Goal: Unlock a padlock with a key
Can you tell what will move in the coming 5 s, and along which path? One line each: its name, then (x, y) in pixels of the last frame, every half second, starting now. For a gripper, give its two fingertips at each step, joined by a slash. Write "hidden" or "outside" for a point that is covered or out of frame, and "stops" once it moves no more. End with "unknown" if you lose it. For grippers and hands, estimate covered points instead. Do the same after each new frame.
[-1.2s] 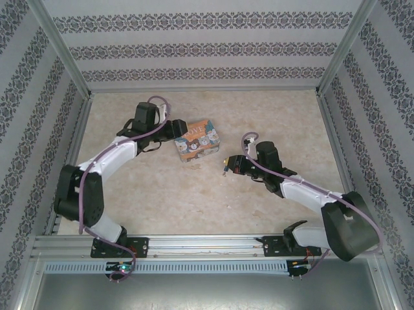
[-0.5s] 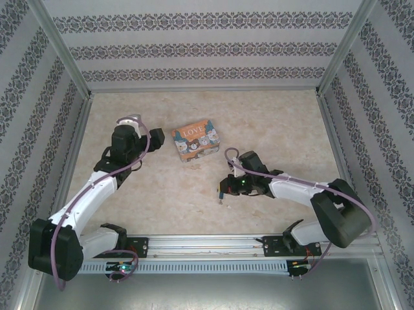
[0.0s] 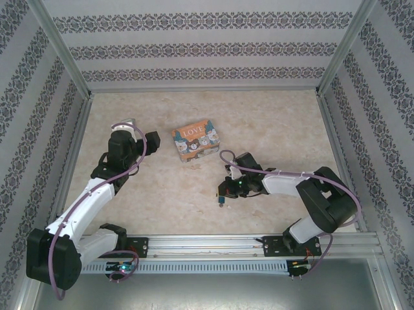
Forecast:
robot's left gripper: (135, 137)/(154, 133) (134, 136)/(153, 132) (126, 136)/(147, 130) (111, 137)/(135, 130) (98, 143)/(120, 132) (96, 147)/(118, 136) (99, 152)/(120, 142) (103, 150)/(125, 144) (112, 147)/(134, 143) (118, 142)/(139, 140) (121, 150)/(141, 149)
robot's right gripper: (218, 193)/(218, 193) (216, 192)/(220, 193) (221, 180)/(226, 180) (239, 152)/(247, 151) (256, 144)/(276, 143) (268, 145)/(291, 147) (272, 146)/(294, 149) (272, 140)/(294, 142) (271, 140)/(293, 141) stops

